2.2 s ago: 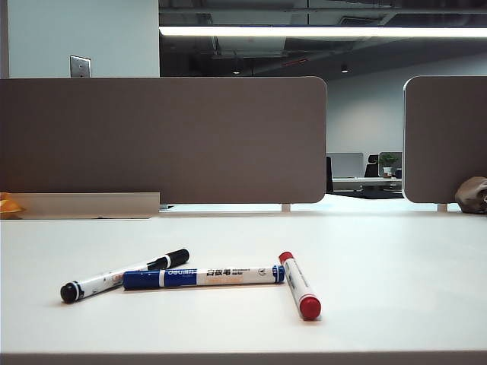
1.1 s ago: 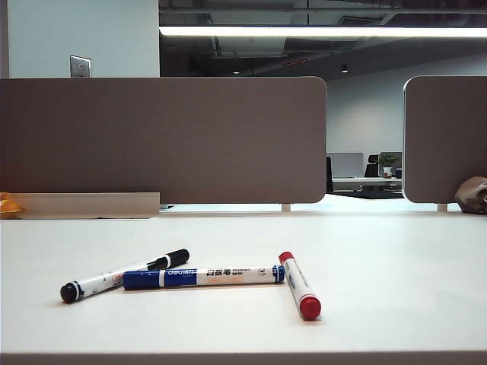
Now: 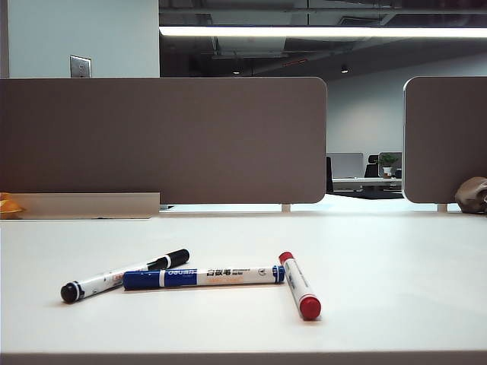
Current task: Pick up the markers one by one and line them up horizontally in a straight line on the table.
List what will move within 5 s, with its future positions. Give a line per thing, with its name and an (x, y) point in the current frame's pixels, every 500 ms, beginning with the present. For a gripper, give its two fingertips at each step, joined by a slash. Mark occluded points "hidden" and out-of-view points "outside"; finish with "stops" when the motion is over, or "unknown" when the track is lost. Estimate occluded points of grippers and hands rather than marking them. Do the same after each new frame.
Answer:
red-capped marker: (299, 285) (299, 285) (299, 285) (299, 285) (299, 285) (299, 285) (299, 285) (299, 285) (321, 286) (357, 282) (384, 274)
robot's left gripper: outside outside outside outside (6, 54)/(8, 53) outside outside outside outside stops
robot's right gripper: outside outside outside outside (352, 104)/(356, 109) (311, 184)/(318, 187) (291, 249)/(309, 249) (274, 262)/(305, 258) (301, 274)/(328, 265) (321, 293)/(342, 284) (393, 284)/(399, 280)

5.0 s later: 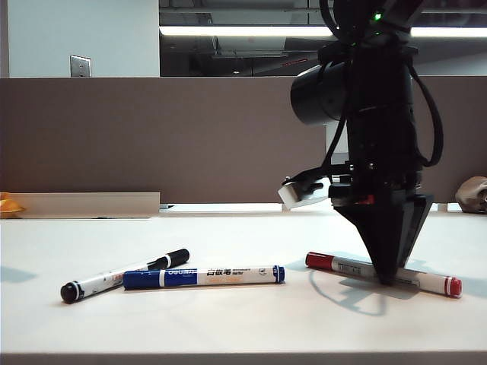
red-capped marker: (383, 274) (392, 273) (385, 270) (381, 276) (377, 276) (363, 269) (363, 268) (367, 269) (366, 271) stops
robot's right gripper: (391, 284)/(397, 280) (403, 282)/(404, 279) (402, 272)/(400, 269) (394, 276)/(390, 272) (395, 285)/(390, 282) (375, 275)/(371, 271) (381, 275)/(377, 272) (383, 277)/(379, 274) (381, 278)/(376, 274) (385, 280)/(375, 272) (363, 223)/(358, 219)

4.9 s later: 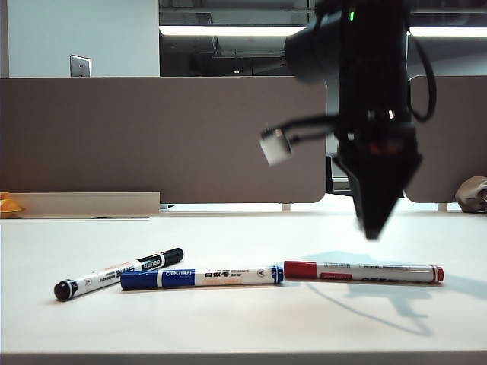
black-capped marker: (119, 274) (119, 274) (119, 274) (119, 274) (119, 274) (119, 274) (119, 274) (99, 268) (66, 271) (36, 278) (54, 278)
robot's left gripper: outside outside (79, 153)/(86, 151) (100, 208)/(111, 209) (118, 231)/(128, 233) (121, 238)/(137, 238) (115, 274)/(135, 274) (102, 274)/(109, 277) (58, 277)/(59, 283) (25, 287)/(19, 294) (52, 288)/(44, 295)
robot's right gripper: (372, 238)/(364, 232) (311, 108)/(311, 108) (343, 26)/(343, 26) outside outside outside stops

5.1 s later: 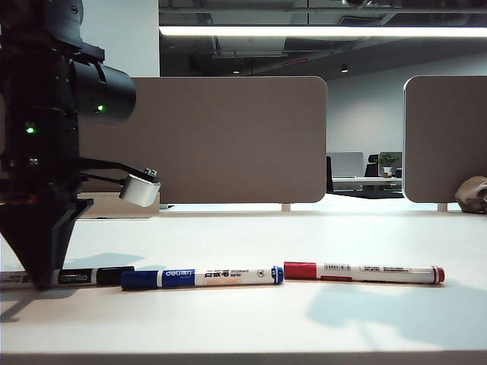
black-capped marker: (56, 278) (47, 278) (33, 280) (21, 285) stops
robot's left gripper: (55, 288)/(47, 295) (31, 288)/(23, 293) (13, 295)/(3, 299) (17, 295)/(2, 301) (31, 287)/(11, 297) (39, 279)/(20, 287) (56, 250)/(39, 256) (56, 137)/(55, 137) outside outside outside

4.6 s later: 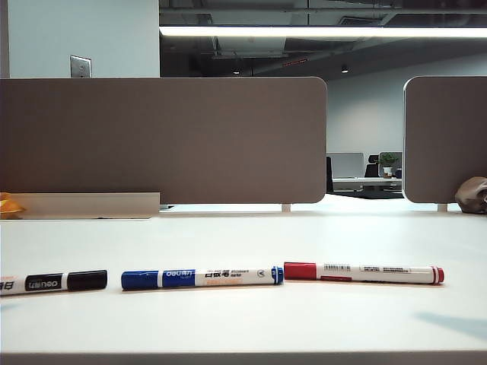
robot's right gripper: outside outside outside (386, 24)/(386, 25) (401, 69)/(402, 69) (418, 149)/(419, 149) (436, 200)/(436, 200) (456, 256)/(457, 256) (462, 277)/(462, 277) (437, 244)/(438, 243) (437, 242)/(437, 242)

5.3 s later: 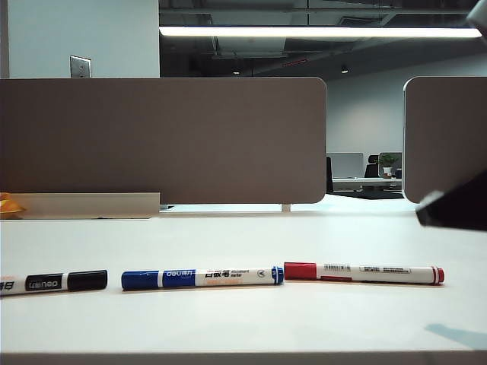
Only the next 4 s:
robot's right gripper: (435, 216)/(436, 216) outside outside outside outside outside outside stops

